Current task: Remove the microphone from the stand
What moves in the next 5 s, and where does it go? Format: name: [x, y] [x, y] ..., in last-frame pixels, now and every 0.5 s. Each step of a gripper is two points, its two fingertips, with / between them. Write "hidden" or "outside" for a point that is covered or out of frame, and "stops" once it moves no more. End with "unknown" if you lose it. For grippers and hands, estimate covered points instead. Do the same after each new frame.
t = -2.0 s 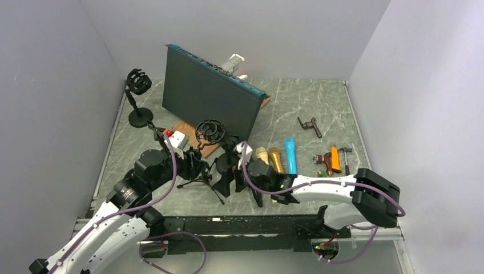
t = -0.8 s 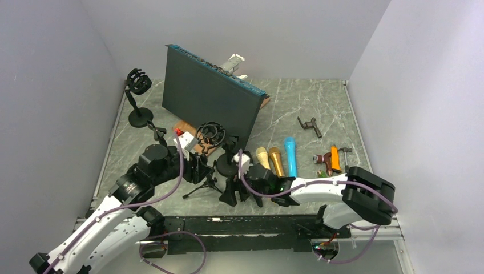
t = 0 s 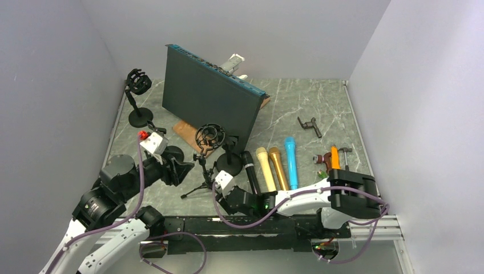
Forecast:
black tripod stand with ring shock mount: [206, 164] [198, 167] [196, 168] [196, 168] [196, 168] [196, 168] [196, 168] [194, 169] [194, 169] [194, 168] [193, 163]
robot's left gripper: [182, 155]/[193, 163] [171, 153]/[184, 161] [173, 156]/[185, 163] [180, 159]/[189, 165] [180, 161]/[187, 165] [176, 159]/[183, 163] [174, 159]/[183, 163] [173, 159]/[181, 162] [169, 159]/[177, 162] [168, 159]/[176, 161] [164, 160]/[173, 162]
robot's right gripper: [219, 201]/[225, 194] [209, 200]/[212, 197] [201, 206]/[212, 192] [200, 182]/[208, 175] [197, 177]/[204, 172] [195, 179]/[202, 174] [192, 177]/[198, 171] [195, 175]/[196, 174] [195, 174]/[197, 173] [195, 173]/[196, 171] [203, 174]/[203, 174]

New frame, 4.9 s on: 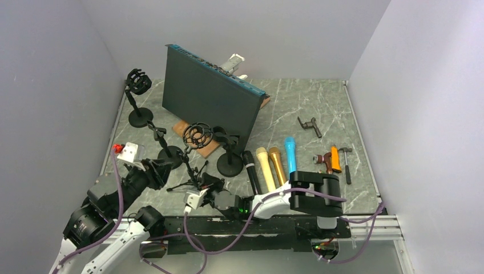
robot's right gripper: [202, 174]/[202, 174] [206, 184]/[215, 171] [201, 183]/[210, 168] [196, 185]/[202, 167] [190, 182]/[193, 164] [194, 179]/[195, 169] [195, 179]/[195, 169] [195, 176]/[195, 169] [195, 173]/[195, 168] [196, 167]/[196, 165] [201, 176]/[200, 166]

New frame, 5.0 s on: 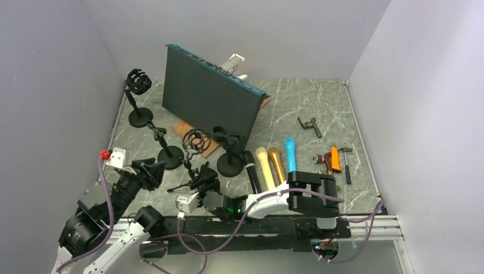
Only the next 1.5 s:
robot's left gripper: [155, 158]/[166, 161] [164, 156]/[178, 160] [178, 148]/[192, 153] [151, 134]/[167, 141]
robot's right gripper: [202, 178]/[201, 167] [212, 192]/[217, 169] [249, 167]/[270, 155] [300, 139]/[321, 137]

